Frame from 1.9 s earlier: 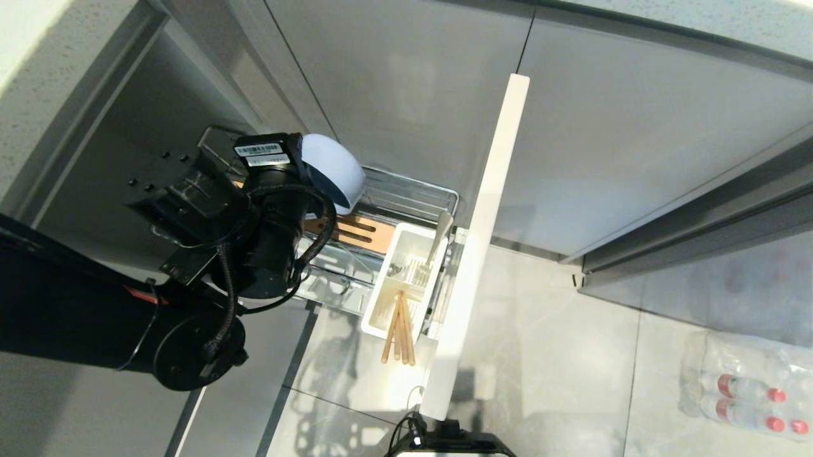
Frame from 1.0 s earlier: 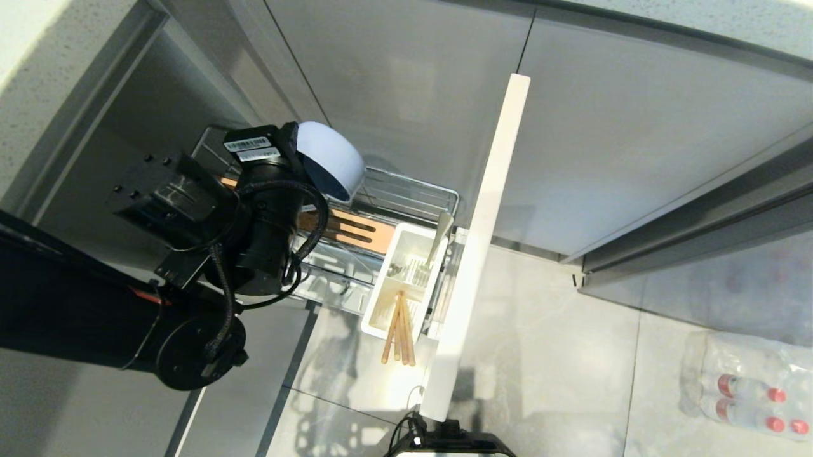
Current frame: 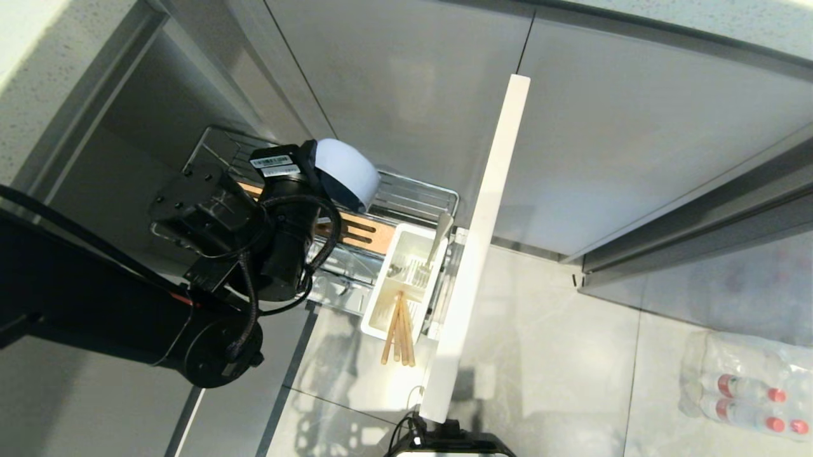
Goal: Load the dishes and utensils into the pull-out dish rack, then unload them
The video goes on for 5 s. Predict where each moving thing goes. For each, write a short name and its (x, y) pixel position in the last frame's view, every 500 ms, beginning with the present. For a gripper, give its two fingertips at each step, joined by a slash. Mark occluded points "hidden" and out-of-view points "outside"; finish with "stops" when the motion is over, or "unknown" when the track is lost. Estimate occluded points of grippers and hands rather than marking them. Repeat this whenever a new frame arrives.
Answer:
robot's left gripper: (316, 146)/(315, 144) (319, 152)/(318, 150) (319, 152)/(318, 150) (321, 161)/(321, 159) (323, 163)/(320, 156) (328, 179)/(315, 135) (316, 164)/(289, 99) (297, 134)/(277, 85) (298, 92)/(298, 90) (295, 37)/(295, 34) outside

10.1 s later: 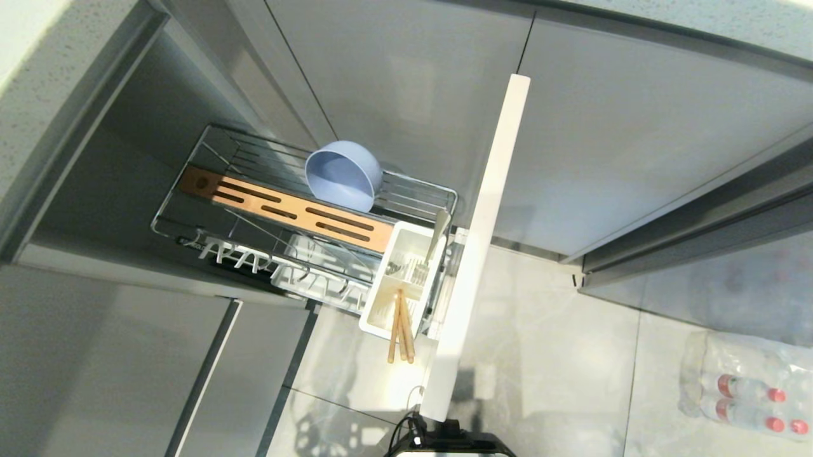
pair of wooden chopsticks: hidden hidden hidden hidden hidden hidden (107, 303) (132, 328) (156, 354) (195, 368) (260, 360)
robot's left gripper: outside outside outside outside outside outside outside (135, 363)/(141, 354) (162, 380)/(169, 374) (255, 370)/(265, 371) (297, 370)/(309, 370)

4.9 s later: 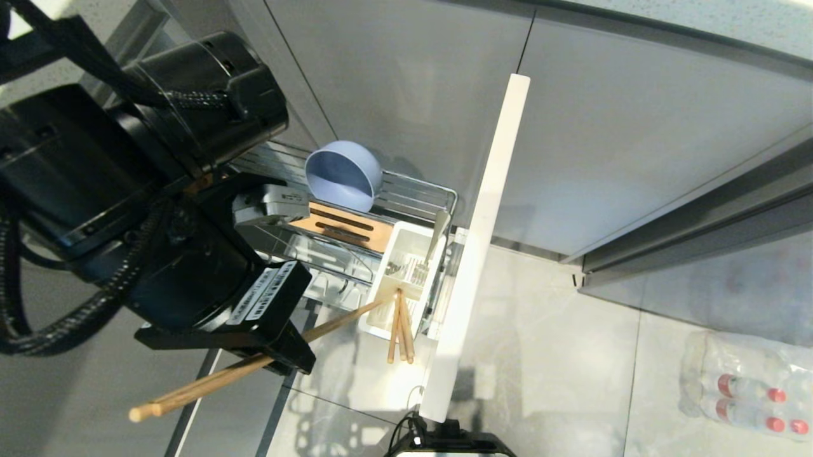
pair of wooden chopsticks: (254, 361) (300, 357) (338, 339) (351, 333) (365, 327) (374, 322) (375, 322) (374, 322) (372, 319) stops
robot's left gripper: (293, 368)/(304, 368) (328, 368)/(339, 368) (354, 349)/(364, 348) (368, 335)/(378, 335) (379, 334)/(388, 334) (381, 332)/(390, 331) (382, 331)/(391, 330) (382, 330)/(391, 329) (363, 331)/(409, 325) (342, 317)/(407, 309) (328, 292)/(372, 287)

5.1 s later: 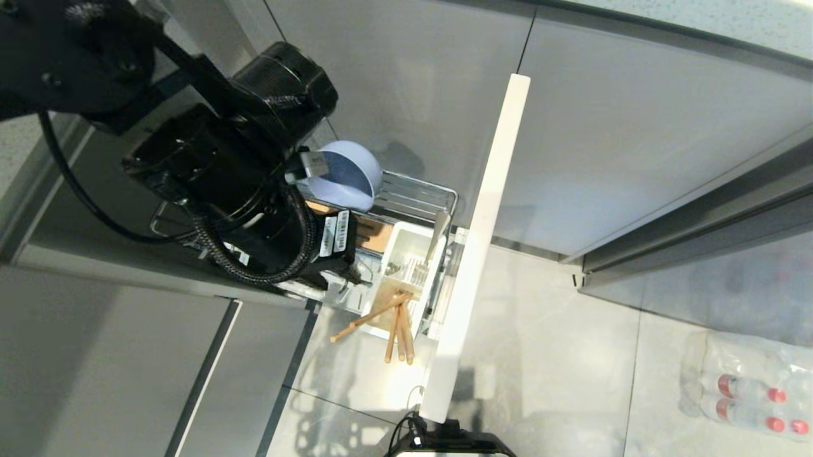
robot's left gripper: (330, 283)/(354, 280) (295, 252)/(297, 251) (164, 154)/(166, 153) outside outside stops

